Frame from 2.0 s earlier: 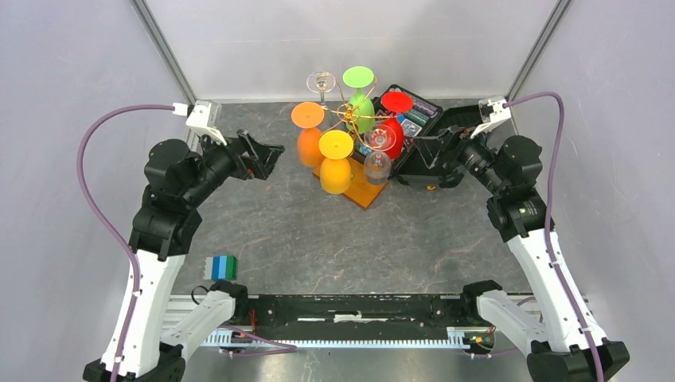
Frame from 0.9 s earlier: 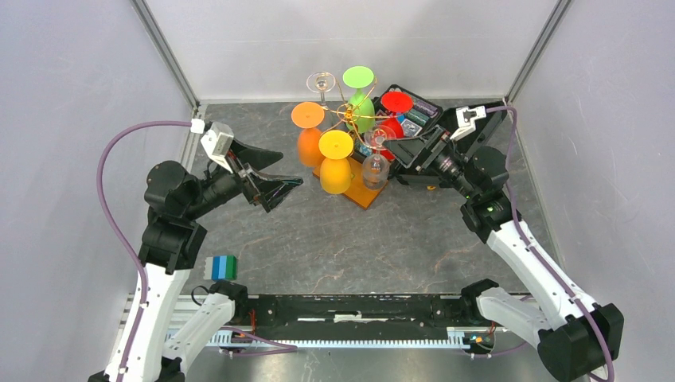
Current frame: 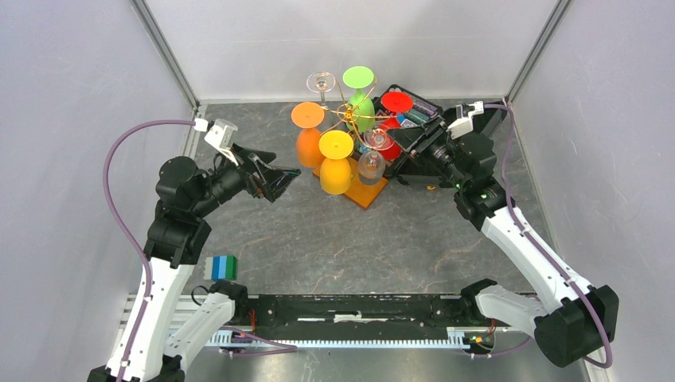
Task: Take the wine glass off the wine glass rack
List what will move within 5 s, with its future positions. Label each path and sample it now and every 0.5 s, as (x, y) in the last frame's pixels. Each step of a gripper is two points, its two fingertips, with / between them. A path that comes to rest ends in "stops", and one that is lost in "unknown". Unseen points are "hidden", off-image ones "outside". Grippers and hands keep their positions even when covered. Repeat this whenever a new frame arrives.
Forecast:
clear wine glass: (372, 159) (384, 153) (375, 160) (368, 156) (368, 152) (376, 141) (389, 134) (391, 156) (393, 179) (390, 184) (388, 184)
robot's left gripper: (276, 155)/(299, 168) (275, 155)/(298, 165) (274, 158)/(298, 166) (272, 157)/(297, 164) (270, 157)/(295, 164) (269, 157)/(294, 163) (274, 155)/(298, 164) (296, 140)/(312, 156) (380, 167)/(384, 204) (401, 164)/(405, 198) (397, 171)/(400, 192)
robot's right gripper: (389, 131)/(392, 135) (389, 130)/(389, 130) (381, 134)/(381, 134) (375, 131)/(375, 131) (375, 125)/(375, 125) (382, 115)/(382, 115) (397, 110)/(397, 110) (424, 134)/(424, 134) (422, 159)/(422, 159) (405, 165)/(405, 165) (407, 160)/(407, 160)

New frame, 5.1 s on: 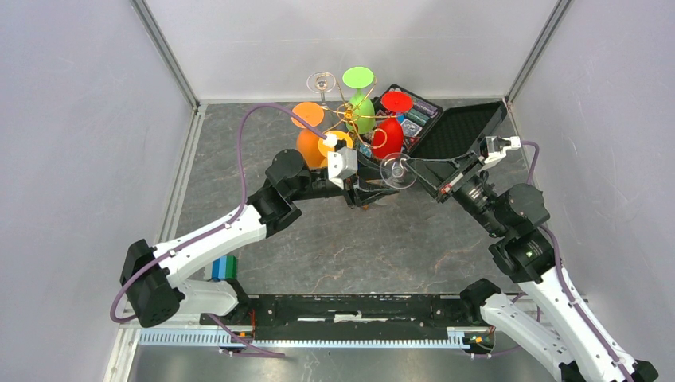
clear wine glass: (388, 184) (388, 184) (380, 166) (359, 130) (348, 119) (329, 116) (314, 119) (283, 137) (278, 182) (295, 208) hidden
robot's left gripper: (398, 176)/(400, 189) (399, 179)/(399, 179) (386, 147)/(386, 147) (347, 99)/(347, 99) (334, 88)/(334, 88) (311, 90)/(311, 90) (282, 112)/(283, 114) (248, 160)/(265, 175) (249, 197)/(272, 223) (215, 189)/(247, 197) (215, 185)/(248, 189)
robot's right gripper: (407, 159)/(407, 159) (406, 158)/(406, 159) (413, 152)/(415, 160) (406, 159)/(402, 157) (387, 153)/(379, 148) (363, 140)/(360, 135) (329, 139)/(329, 139) (273, 148)/(273, 148) (289, 193)/(289, 193) (303, 225)/(303, 225) (358, 248)/(358, 248)

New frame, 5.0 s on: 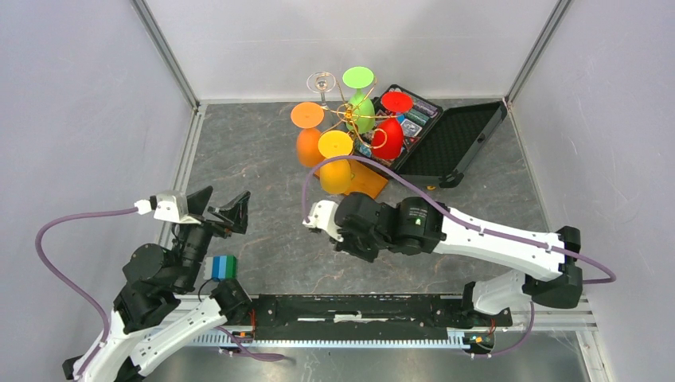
clear wine glass: hidden (401, 229) (438, 227) (442, 224) (443, 224) (443, 224) hidden hidden hidden hidden hidden
yellow wine glass: (335, 163) (335, 163) (335, 163) (335, 163) (335, 163) (335, 163) (335, 163) (335, 163) (335, 160) (335, 154) (326, 147)
robot's left gripper: (214, 186)/(248, 190) (222, 184)/(256, 187) (220, 185)/(254, 188) (220, 185)/(254, 187) (235, 183)/(268, 186) (266, 180)/(297, 186) (258, 178)/(288, 183) (255, 178)/(285, 182) (252, 178)/(283, 181) stops
robot's right gripper: (353, 248)/(353, 248) (412, 235)/(412, 235) (431, 235)/(431, 235) (431, 235)/(442, 228) (413, 199)/(436, 189) (364, 169)/(374, 173) (341, 161)/(348, 172) (343, 150)/(348, 156) (342, 147)/(343, 149) (341, 144)/(341, 144) (331, 135)/(331, 135)

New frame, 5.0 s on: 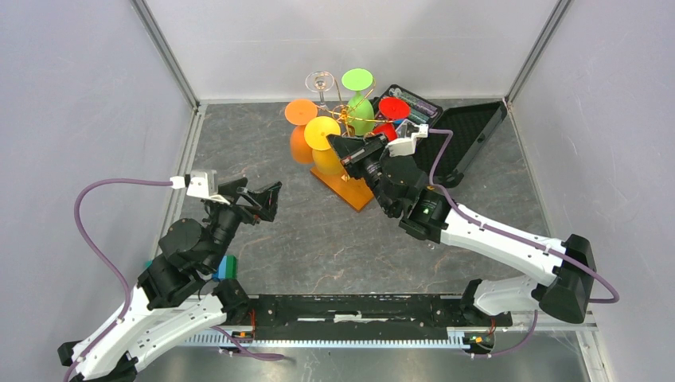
yellow wine glass: (326, 147) (321, 149) (318, 139) (331, 141) (343, 153) (351, 171) (357, 180) (365, 185) (374, 188) (370, 187) (366, 185)
robot's left gripper: (249, 178)/(279, 180) (249, 178)/(279, 181) (248, 179)/(278, 181) (247, 180)/(277, 182) (258, 182)/(287, 184) (295, 195)/(315, 195) (334, 200)/(340, 196) (341, 201)/(340, 201) (354, 205)/(352, 206) (349, 204)/(345, 207) (345, 202)/(345, 202)
robot's right gripper: (331, 135)/(331, 135) (323, 140)/(323, 140) (321, 125)/(321, 125) (332, 128)/(332, 128) (348, 142)/(348, 142) (366, 163)/(366, 163) (380, 177)/(380, 177) (398, 178)/(398, 178) (418, 171)/(418, 171) stops

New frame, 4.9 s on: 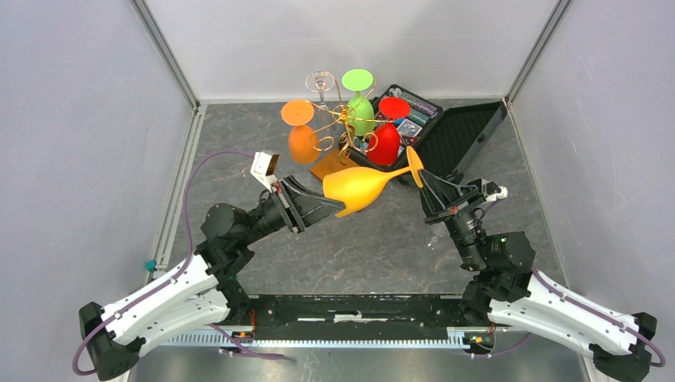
yellow wine glass: (366, 186) (364, 184) (353, 183) (351, 224) (373, 230) (385, 234) (391, 236) stops
robot's left gripper: (346, 203)/(345, 204) (346, 201)/(346, 201) (335, 189)/(335, 189) (343, 234)/(343, 234) (378, 240)/(378, 240) (392, 245)/(392, 245) (399, 245)/(400, 245) (393, 230)/(406, 243) (363, 191)/(387, 212) (313, 152)/(343, 169) (294, 151)/(326, 164)
robot's right gripper: (415, 170)/(415, 170) (415, 170)/(415, 170) (413, 177)/(409, 189) (440, 165)/(457, 171) (455, 176)/(477, 183) (473, 182)/(497, 191) (476, 183)/(500, 193) (476, 182)/(501, 192) (445, 172)/(474, 180) (398, 115)/(430, 119) (410, 97)/(425, 108)

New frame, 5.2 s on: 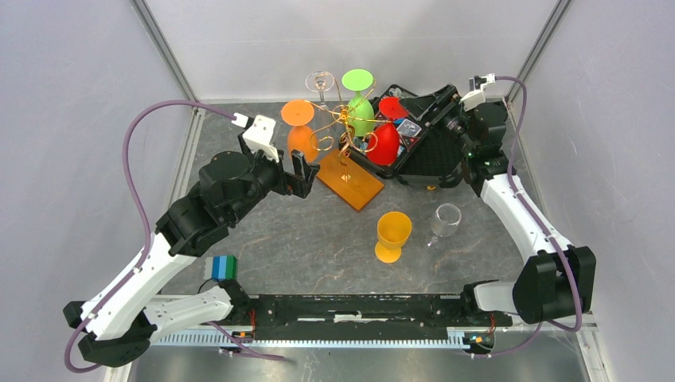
red wine glass: (387, 132) (387, 130) (389, 121) (383, 122) (383, 127) (385, 133) (390, 121) (396, 107) (420, 101) (429, 117) (411, 132)
robot's left gripper: (284, 153)/(317, 164) (282, 154)/(315, 165) (282, 156)/(315, 167) (281, 154)/(314, 165) (281, 154)/(314, 164) (283, 155)/(315, 166) (283, 155)/(315, 166) (283, 155)/(316, 167) (296, 159)/(326, 173) (339, 169)/(359, 179) (361, 160)/(370, 156)
robot's right gripper: (402, 101)/(411, 112) (403, 106)/(405, 112) (405, 107)/(405, 107) (399, 110)/(399, 110) (398, 115)/(398, 115) (398, 119)/(398, 119) (388, 106)/(388, 106) (395, 88)/(395, 88) (436, 87)/(436, 87) (450, 113)/(450, 113) (444, 135)/(444, 135)

